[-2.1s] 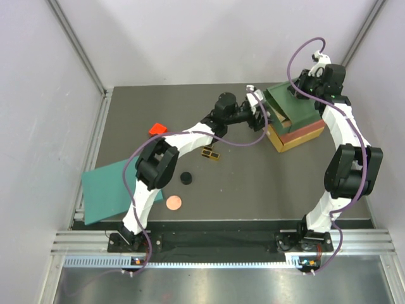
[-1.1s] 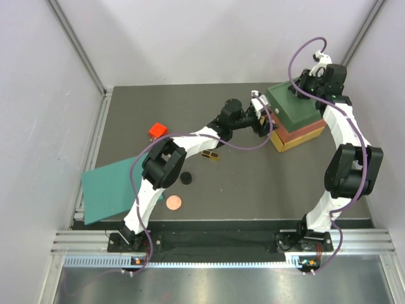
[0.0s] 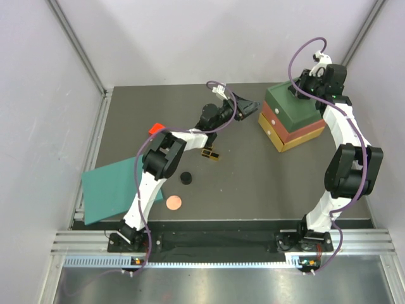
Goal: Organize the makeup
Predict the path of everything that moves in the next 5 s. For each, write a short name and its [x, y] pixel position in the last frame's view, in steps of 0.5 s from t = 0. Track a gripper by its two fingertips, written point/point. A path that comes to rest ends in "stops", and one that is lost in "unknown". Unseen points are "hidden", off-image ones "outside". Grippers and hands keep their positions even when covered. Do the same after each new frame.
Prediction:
coral red drawer: [287, 119] [287, 119] [287, 119] [287, 119] [287, 119] [283, 121] [277, 123] [272, 125] stops
robot's left gripper: [257, 107]/[260, 103] [261, 119]/[266, 114] [265, 125]/[271, 121] [268, 124]/[272, 120] [271, 123]/[275, 120] [274, 122]/[274, 121] [266, 125]/[267, 124] [257, 130]/[258, 129] [251, 132]/[257, 130] [240, 131]/[251, 133] [222, 133]/[234, 142]

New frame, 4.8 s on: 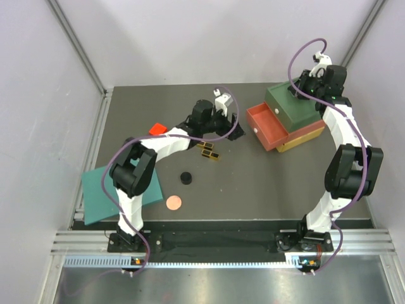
round black jar: [186, 178] [186, 178] [186, 178] [186, 178] [187, 179] [192, 172] [214, 148] [246, 128] [271, 124] [273, 124] [268, 136]
robot's left gripper: [233, 126]/[245, 133] [204, 142]/[217, 153] [182, 155]/[197, 164] [177, 171]/[192, 178] [183, 177]/[192, 181] [186, 171]/[195, 176] [210, 138]/[219, 142] [243, 123]/[251, 127] [268, 120]/[275, 125] [269, 120]/[276, 125] [265, 116]/[276, 124]

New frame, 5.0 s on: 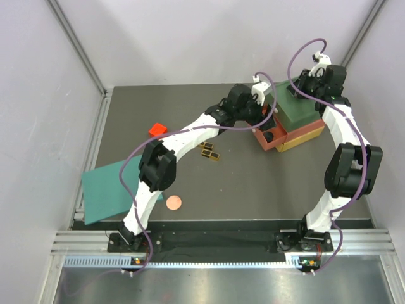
round peach makeup puff: [173, 203] [173, 203] [173, 203] [173, 203] [173, 203] [178, 198] [216, 151] [246, 121] [262, 116] [268, 124] hidden
robot's left gripper: [264, 117]/[275, 125] [210, 125]/[224, 131] [174, 184]/[190, 186] [168, 197]/[184, 198] [167, 205]/[178, 205] [178, 202]/[179, 202] [213, 151]/[214, 151] [246, 126]/[246, 127] [265, 114]/[267, 115] [259, 113]/[272, 118] [243, 122]/[255, 134]

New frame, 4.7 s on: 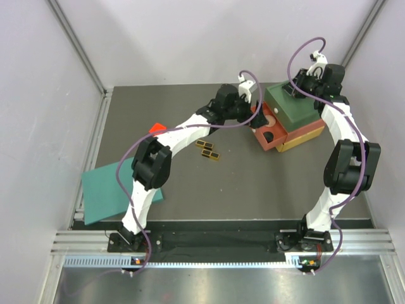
coral red drawer: [269, 125] [273, 124] [277, 123] [283, 120] [287, 119] stops
round black jar: [268, 137] [271, 135] [274, 134] [277, 133] hidden hidden hidden hidden hidden hidden hidden
robot's left gripper: [254, 115]/[267, 122] [236, 132]/[246, 147] [248, 126]/[257, 142] [270, 124]/[278, 139] [273, 122]/[282, 136] [255, 121]/[266, 128] [259, 125]/[263, 121] [259, 135]/[264, 132] [264, 130]/[269, 128] [265, 133]/[270, 130] [268, 133]/[271, 131]

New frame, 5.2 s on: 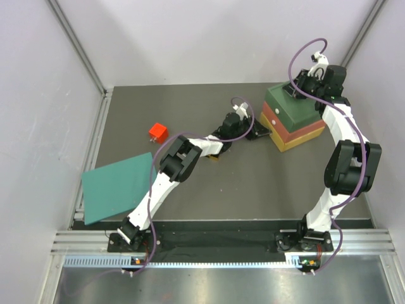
yellow drawer: [283, 129] [277, 131] [269, 135] stops
black and gold lipstick: [211, 155] [211, 155] [211, 155] [211, 155] [211, 155] [211, 155] [211, 155] [212, 156] [219, 147] [245, 130] [264, 138]
robot's left gripper: [269, 132]/[271, 131] [262, 135]/[264, 134] [253, 140]/[254, 139] [245, 137]/[256, 135] [229, 124]/[242, 134] [210, 146]/[214, 163] [208, 148]/[209, 165] [211, 153]/[211, 166] [218, 149]/[218, 153] [243, 128]/[244, 132] [270, 133]/[271, 139]

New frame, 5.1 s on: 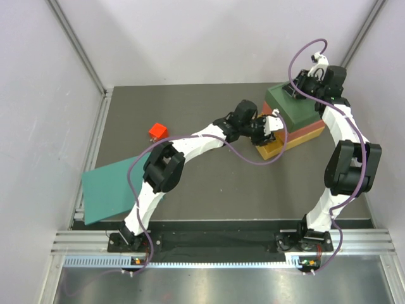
black and gold lipstick: hidden hidden [204, 145] hidden hidden [212, 134] hidden hidden hidden hidden [231, 119]
robot's left gripper: [271, 131]/[272, 141] [269, 123]/[272, 141] [230, 121]/[233, 141] [211, 130]/[211, 149] [208, 144]/[208, 145] [214, 136]/[214, 136] [213, 129]/[213, 134] [211, 124]/[213, 138] [211, 129]/[212, 132] [215, 128]/[216, 132] [241, 117]/[242, 121]

